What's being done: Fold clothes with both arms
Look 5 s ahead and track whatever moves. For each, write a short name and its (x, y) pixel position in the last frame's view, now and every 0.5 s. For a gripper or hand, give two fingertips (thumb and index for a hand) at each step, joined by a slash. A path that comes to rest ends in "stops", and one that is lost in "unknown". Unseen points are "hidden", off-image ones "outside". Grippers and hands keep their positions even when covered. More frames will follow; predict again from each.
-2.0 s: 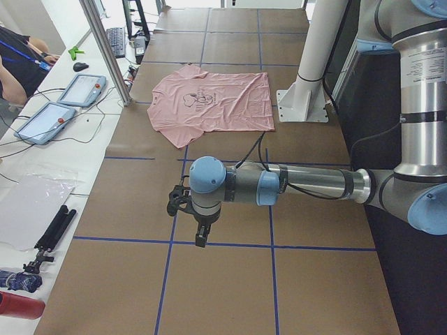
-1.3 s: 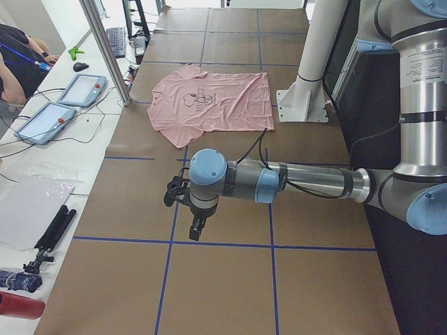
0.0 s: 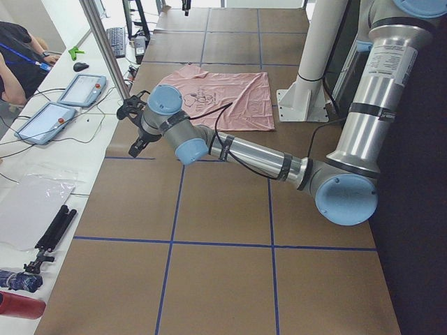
robot's left gripper: (137, 152)/(152, 135) (154, 142)/(164, 125) (157, 138)/(166, 123) (157, 138)/(167, 123) (158, 138)/(167, 123) (158, 138)/(167, 123) (158, 138)/(167, 122) (158, 138)/(167, 123) (158, 138)/(168, 123) (162, 142)/(169, 127) (173, 146)/(175, 133)
robot's right gripper: (186, 19)/(184, 14) (181, 41)/(181, 35) (185, 63)/(186, 58) (189, 67)/(190, 63) (190, 68)/(191, 64) (190, 67)/(190, 65) (187, 65)/(187, 65) (185, 73)/(185, 73) (187, 81)/(188, 79) (180, 69)/(181, 59) (181, 50)/(181, 43)

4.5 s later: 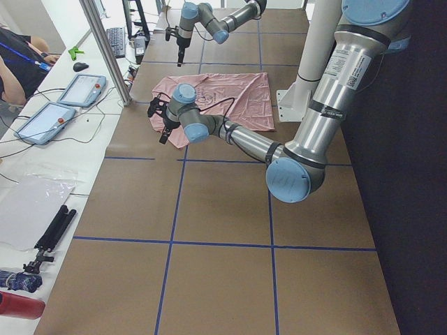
robot's left gripper: (162, 142)/(169, 127) (173, 146)/(175, 133) (175, 151)/(176, 142) (176, 151)/(177, 142) (178, 149)/(179, 141) (178, 148)/(179, 143) (178, 148)/(179, 144) (178, 149)/(179, 145) (178, 147)/(178, 146) (177, 135)/(177, 134) (177, 113)/(177, 112)
robot's right gripper: (180, 69)/(181, 60) (181, 50)/(180, 43) stops

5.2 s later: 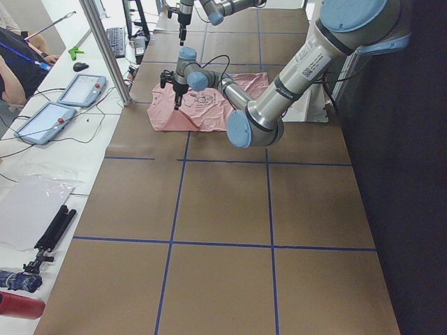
robot's left gripper: (176, 110)/(177, 110) (177, 110)/(177, 110) (187, 102)/(188, 94) (215, 101)/(218, 87) (246, 111)/(247, 97) (269, 126)/(267, 113) (274, 132)/(272, 121) (275, 132)/(274, 124) (275, 129)/(274, 127) stops
robot's right gripper: (182, 47)/(181, 41) (182, 47)/(181, 41) (189, 50)/(188, 44) (216, 58)/(217, 53) (249, 68)/(250, 62) (263, 69)/(263, 64) (264, 68)/(263, 63) (264, 68)/(263, 63) (264, 68)/(263, 63) (264, 68)/(263, 64) (266, 71)/(266, 66)

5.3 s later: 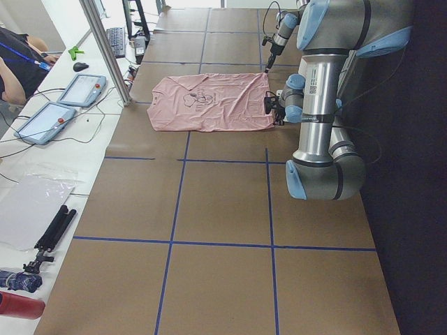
pink printed t-shirt: (211, 103) (211, 103) (211, 103) (211, 102) (211, 102) (216, 101) (222, 100) (224, 101) (216, 105) (211, 106) (209, 107)
hand on the left: outside outside outside outside (31, 47)/(40, 47) (33, 48)/(41, 50) (36, 50)/(43, 53) (38, 52)/(44, 56) (39, 52)/(46, 56) stops
hand on the right: (57, 56)/(59, 61) (56, 56)/(60, 58) (54, 57)/(60, 58) (52, 60)/(57, 64) (50, 63)/(55, 70) (50, 65)/(54, 72) (50, 67)/(54, 74) stops
robot's left gripper: (274, 125)/(274, 124) (275, 122)/(275, 122) (275, 122)/(275, 122) (275, 122)/(275, 122) (275, 121)/(275, 121) (276, 115)/(276, 115) (287, 86)/(287, 86) (275, 82)/(275, 81) (236, 93)/(236, 93) (211, 102)/(211, 102) (194, 117)/(194, 117)
robot's right gripper: (266, 73)/(267, 69) (266, 75)/(267, 71) (266, 76)/(266, 72) (265, 77)/(266, 74) (263, 76)/(264, 74) (260, 71)/(260, 71) (266, 47)/(266, 47) (258, 44)/(258, 44) (227, 52)/(227, 52) (205, 58)/(205, 58) (192, 68)/(192, 68)

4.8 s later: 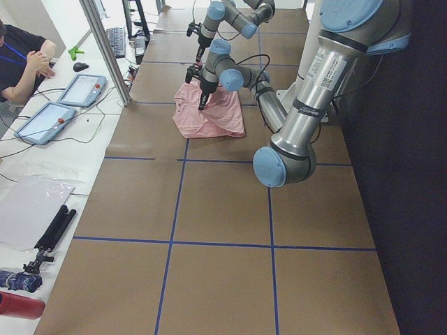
robot's left gripper: (201, 110)/(201, 110) (189, 124)/(189, 124) (186, 133)/(186, 132) (185, 133)/(187, 128) (197, 128)/(201, 115) (224, 128)/(225, 114) (239, 131)/(238, 121) (241, 134)/(240, 126) (241, 136)/(240, 129) (242, 134)/(241, 131) (241, 133)/(241, 133)
robot's right gripper: (198, 63)/(198, 62) (188, 72)/(188, 71) (186, 76)/(186, 76) (184, 78)/(186, 73) (187, 73)/(187, 63) (196, 64)/(195, 56) stops

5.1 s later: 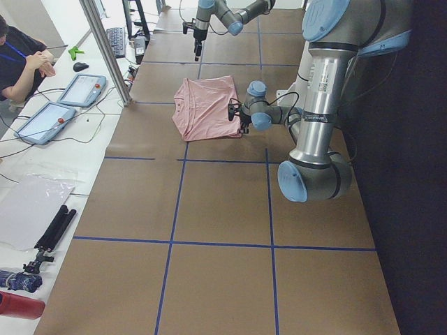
pink printed t-shirt: (207, 109) (199, 115) (191, 121) (181, 129) (172, 137) stops
hand on the left: (42, 53)/(49, 57) (38, 56)/(44, 56) (34, 58)/(38, 54) (33, 56)/(39, 54) (34, 52)/(41, 54) (36, 53)/(43, 56) (36, 54)/(43, 57) (36, 54)/(43, 57) outside outside outside
robot's left gripper: (240, 133)/(240, 133) (221, 141)/(221, 141) (182, 152)/(182, 152) (137, 159)/(137, 159) (133, 159)/(138, 153) (137, 153)/(147, 141) (140, 150)/(149, 138) stops
robot's right gripper: (197, 62)/(196, 55) (197, 62)/(196, 54) (197, 62)/(196, 54) (197, 62)/(196, 55) (199, 70)/(201, 63) (198, 92)/(202, 87) (202, 103)/(206, 97) (201, 106)/(204, 101) (203, 110)/(207, 105) stops

